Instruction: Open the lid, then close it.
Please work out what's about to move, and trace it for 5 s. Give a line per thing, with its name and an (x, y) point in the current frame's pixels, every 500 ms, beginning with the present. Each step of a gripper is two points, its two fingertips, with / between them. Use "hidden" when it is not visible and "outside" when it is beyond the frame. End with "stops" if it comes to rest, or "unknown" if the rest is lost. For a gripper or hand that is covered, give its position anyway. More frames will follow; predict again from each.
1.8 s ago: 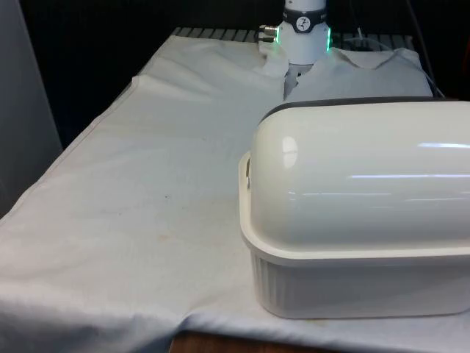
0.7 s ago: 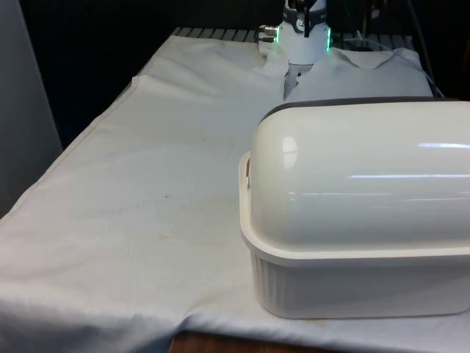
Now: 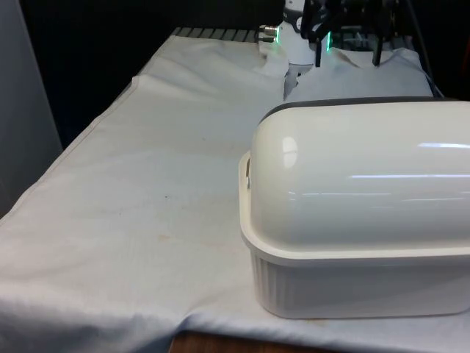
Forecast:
black two-finger gripper: (317, 67)/(376, 65) (320, 86)/(378, 85) (317, 104)/(375, 103) (309, 117)/(366, 116) (316, 116)/(354, 116) (338, 111)/(349, 111) (350, 116)/(356, 116) (352, 120)/(358, 120) (355, 116)/(361, 116) (359, 110)/(364, 110) (364, 101)/(369, 101)

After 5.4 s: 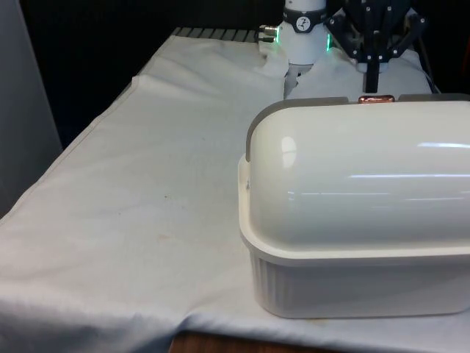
black two-finger gripper: (368, 93)/(374, 93) (376, 69)/(382, 69) outside outside outside outside outside outside outside outside (361, 63)/(431, 65)

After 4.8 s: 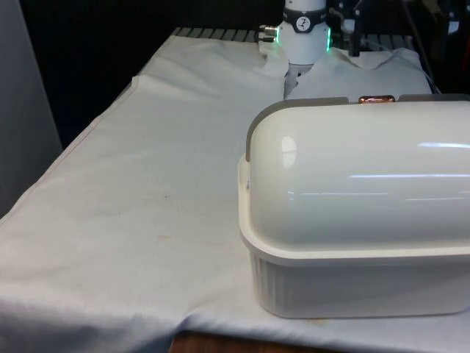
black two-finger gripper: (354, 57)/(436, 59) (370, 72)/(423, 73) (387, 87)/(411, 87) (395, 98)/(402, 98) (393, 100)/(400, 100) (390, 100)/(397, 100) (389, 100)/(395, 100) (387, 104)/(394, 104) (389, 101)/(395, 101) (388, 102)/(395, 102) (387, 106)/(394, 106)

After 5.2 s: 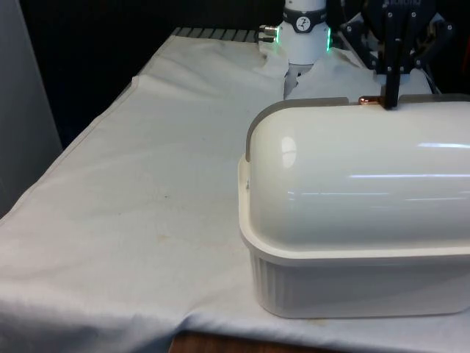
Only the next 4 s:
black two-finger gripper: (387, 107)/(394, 107) (384, 107)/(391, 107) (381, 107)/(388, 107) (375, 110)/(381, 110) (368, 117)/(374, 117) (365, 115)/(371, 115) (359, 101)/(365, 101) (351, 94)/(363, 93) (344, 92)/(366, 91)

